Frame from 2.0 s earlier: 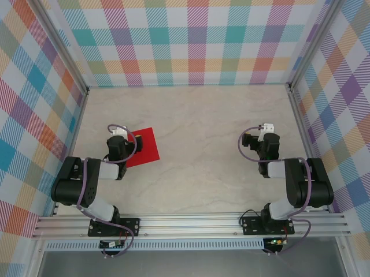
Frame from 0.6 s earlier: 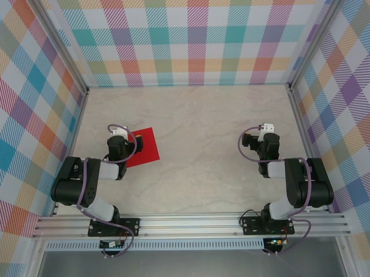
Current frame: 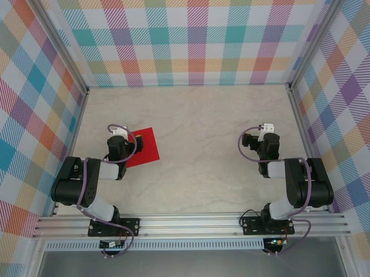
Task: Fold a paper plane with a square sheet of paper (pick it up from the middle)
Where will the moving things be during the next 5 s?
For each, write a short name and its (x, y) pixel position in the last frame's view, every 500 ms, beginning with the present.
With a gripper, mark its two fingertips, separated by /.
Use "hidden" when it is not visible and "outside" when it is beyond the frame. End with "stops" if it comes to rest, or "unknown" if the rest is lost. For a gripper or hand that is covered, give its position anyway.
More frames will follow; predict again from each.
red square paper sheet: (136, 148) (136, 148) (136, 148) (136, 148) (139, 148) (156, 148) (179, 155) (178, 155) (177, 155) (187, 154) (196, 152)
robot's left gripper: (118, 138)/(137, 136) (118, 138)/(137, 136) (112, 133)/(132, 130) (125, 136)/(142, 128) (137, 145)/(151, 136) (159, 145)/(172, 138) (174, 151)/(190, 145) (137, 145)/(151, 135) (131, 152)/(145, 142) (133, 152)/(147, 142) (141, 152)/(155, 143)
robot's right gripper: (247, 133)/(267, 134) (245, 133)/(264, 133) (239, 118)/(254, 122) (217, 134)/(230, 139) (219, 148)/(233, 153) (221, 156)/(235, 164) (222, 154)/(235, 164) (189, 146)/(205, 153) (173, 153)/(189, 159) (184, 151)/(200, 157) (193, 147)/(210, 151)

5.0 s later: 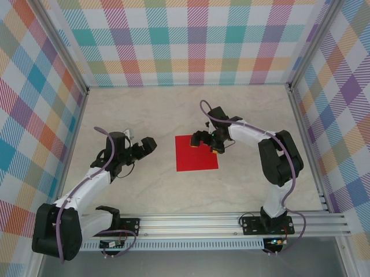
robot's left gripper: (141, 152)/(155, 143) (143, 150)/(156, 142) (144, 148)/(158, 141) (144, 149)/(158, 141) (144, 149)/(158, 142) (146, 149)/(160, 142) (150, 151)/(165, 144) stops
robot's right gripper: (193, 146)/(210, 151) (191, 143)/(207, 148) (194, 141)/(212, 145) (180, 157)/(197, 161) (185, 162)/(201, 163) (192, 156)/(211, 156) (194, 151)/(213, 151) stops

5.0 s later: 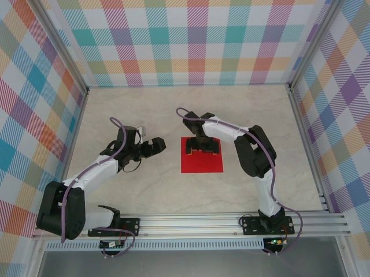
red square paper sheet: (202, 155) (202, 155) (202, 155) (201, 155) (201, 155) (201, 155) (201, 155) (201, 155) (201, 155) (202, 155) (192, 147)
robot's right gripper: (193, 153)/(212, 153) (192, 155)/(211, 155) (194, 155)/(211, 155) (194, 154)/(209, 154) (192, 154)/(211, 154) (193, 156)/(211, 156) (191, 155)/(209, 154) (189, 156)/(209, 155) (192, 157)/(209, 156) (195, 156)/(205, 155) (189, 146)/(196, 147)

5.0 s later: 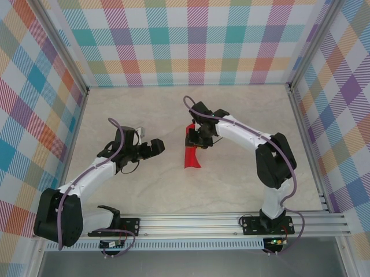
red square paper sheet: (192, 147) (192, 151) (193, 154) stops
robot's left gripper: (148, 153)/(164, 147) (148, 150)/(163, 143) (151, 150)/(166, 143) (156, 150)/(170, 144) (158, 150)/(172, 144) (158, 151)/(172, 145) (159, 150)/(172, 144) (161, 149)/(172, 143) (172, 149)/(178, 146) (186, 149)/(186, 149) (191, 149)/(191, 149)
robot's right gripper: (189, 146)/(196, 147) (188, 144)/(193, 147) (196, 155)/(202, 159) (199, 156)/(206, 159) (197, 150)/(204, 152) (197, 152)/(206, 155) stops

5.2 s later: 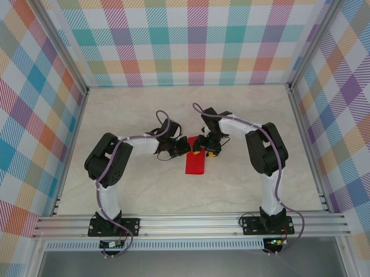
robot's right gripper: (197, 154)/(208, 156) (197, 154)/(208, 156) (201, 145)/(212, 148) (197, 149)/(198, 149) (199, 155)/(200, 156) (201, 158)/(203, 159) (199, 156)/(201, 157) (200, 161)/(202, 162) (200, 164)/(201, 165) (199, 165)/(200, 166) (200, 171)/(201, 172)

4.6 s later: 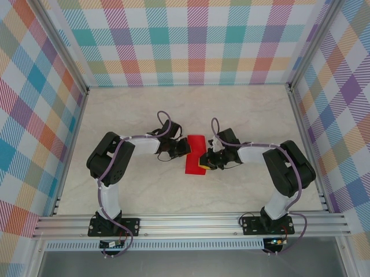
robot's right gripper: (198, 165)/(199, 166) (200, 171)/(201, 172) (200, 173)/(201, 173) (199, 164)/(200, 165) (201, 164)/(202, 164) (203, 155)/(204, 155) (203, 156)/(204, 156) (201, 144)/(202, 144) (202, 149)/(203, 149) (201, 141)/(202, 141) (202, 141)/(203, 142)

